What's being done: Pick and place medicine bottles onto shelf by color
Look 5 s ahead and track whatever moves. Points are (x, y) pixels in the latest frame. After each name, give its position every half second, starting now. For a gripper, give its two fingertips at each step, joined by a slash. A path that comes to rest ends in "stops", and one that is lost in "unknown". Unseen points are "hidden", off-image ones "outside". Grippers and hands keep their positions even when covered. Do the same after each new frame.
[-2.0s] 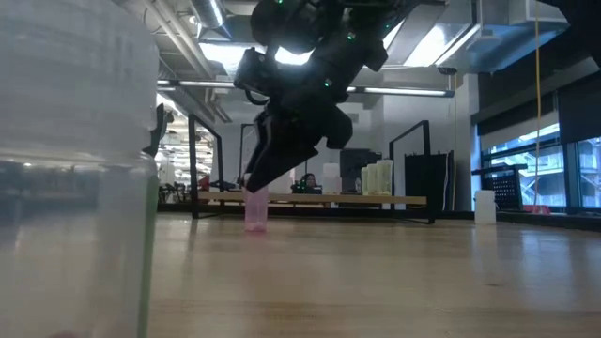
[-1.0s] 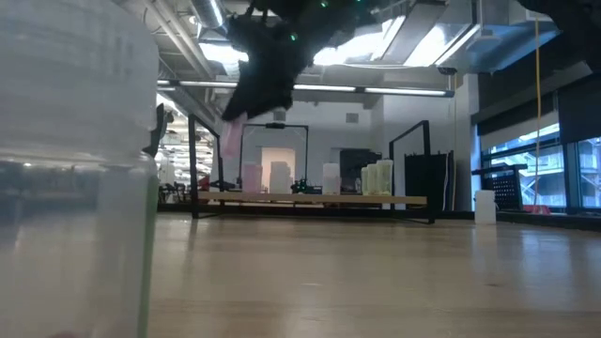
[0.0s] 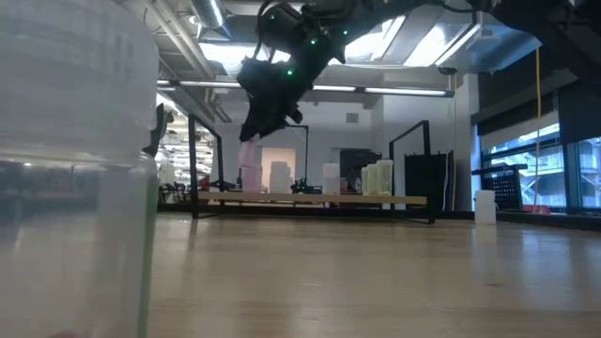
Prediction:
pink translucent bottle: (248, 151) (247, 161) (246, 171) stops
robot's right gripper: (243, 139)/(249, 141) (237, 152)/(243, 152) (238, 163)/(245, 163) (238, 163)/(244, 163) (236, 160)/(242, 159) (236, 160)/(243, 160) (237, 162)/(246, 161) (239, 162)/(251, 160) (233, 158)/(245, 157) (238, 131)/(251, 132) (270, 54)/(278, 62)

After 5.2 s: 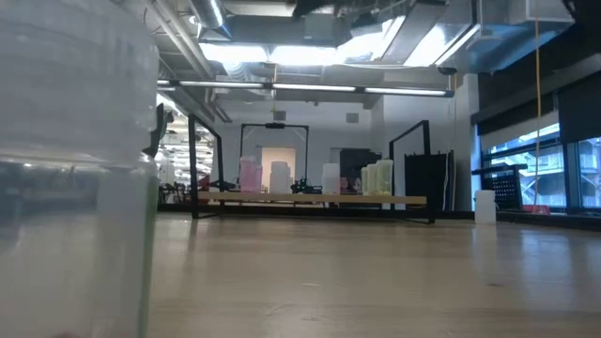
robot's left gripper: outside outside outside outside outside outside (123, 66)/outside (135, 86)/outside (149, 75)/outside (186, 152)/outside (208, 186)/outside
robot's right gripper: (288, 6)/(294, 19) outside outside outside outside outside outside outside outside outside outside

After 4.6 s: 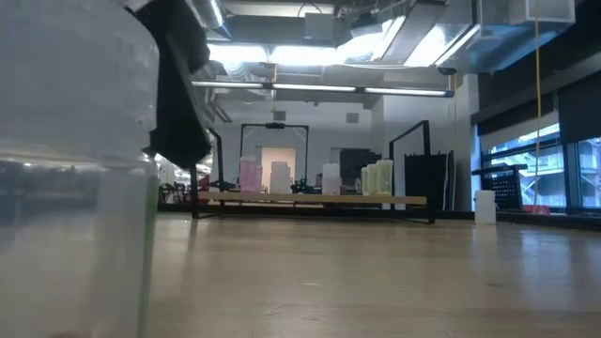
clear bottle with red pills: (74, 174) (74, 174) (95, 182) (125, 197) (162, 210) (284, 64) (326, 47) (320, 86) (317, 118) (327, 144) (332, 155)
robot's left gripper: (196, 171)/outside (214, 186)/outside (202, 230)/outside (215, 218)/(82, 206) (218, 215)/(172, 210) (296, 52)/(294, 9) (332, 43)/(341, 29) (322, 95)/(327, 89) (326, 113)/(330, 110) (338, 147)/(344, 146) (331, 153)/(338, 153)

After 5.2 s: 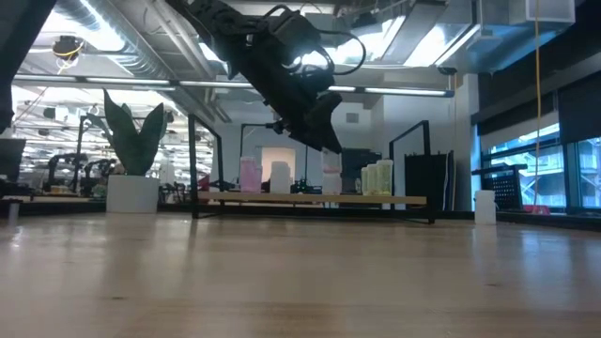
clear bottle with red pills: (332, 156) (333, 161) (334, 173) stops
robot's left gripper: (332, 154)/(338, 153) (333, 158)/(341, 157) (333, 167)/(340, 167) (334, 171)/(342, 171) (333, 170)/(342, 171) (332, 170)/(342, 171) (334, 166)/(344, 167) (331, 168)/(344, 169) (333, 164)/(346, 166) (334, 147)/(346, 149) (310, 112)/(319, 112)

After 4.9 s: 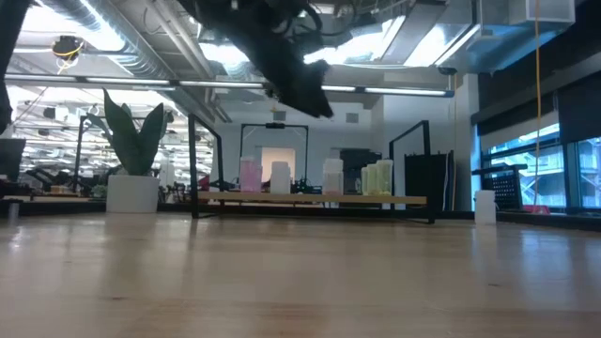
robot's left gripper: (320, 118)/(330, 118) (273, 88)/(281, 86) (253, 71)/(261, 67) stops
robot's right gripper: outside outside outside outside outside/(451, 1) (472, 53)/(490, 61) (488, 132)/(506, 134) (480, 176)/(497, 176) (476, 198)/(493, 197) (473, 203)/(488, 201) (470, 202)/(486, 201)

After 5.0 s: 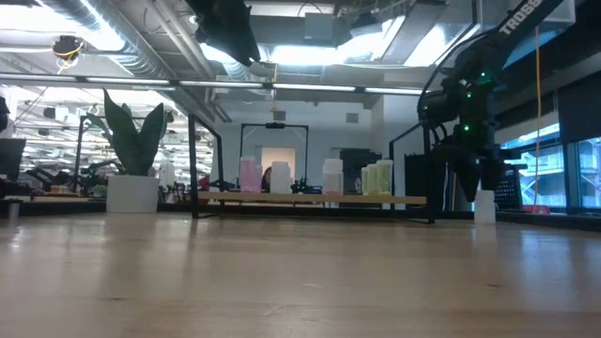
white bottle: (485, 207) (483, 207) (486, 207) (499, 190) (516, 148) (452, 146) (383, 167) (381, 183) (380, 199) (379, 206) (379, 206)
robot's left gripper: (251, 67)/(259, 63) (251, 67)/(259, 63) (251, 67)/(259, 63) (251, 67)/(259, 63) (251, 67)/(259, 64) (251, 67)/(259, 64) (261, 61)/(262, 50) (261, 61)/(262, 51) (261, 61)/(262, 51) (261, 60)/(263, 48) (285, 68)/(286, 55)
robot's right gripper: (470, 202)/(486, 201) (470, 202)/(487, 201) (475, 202)/(486, 201) (493, 192)/(504, 191) (519, 141)/(528, 143) (448, 137)/(443, 144) (380, 172)/(371, 173) (384, 195)/(374, 195) (383, 195)/(372, 194) (394, 151)/(387, 157) (397, 44)/(394, 60)

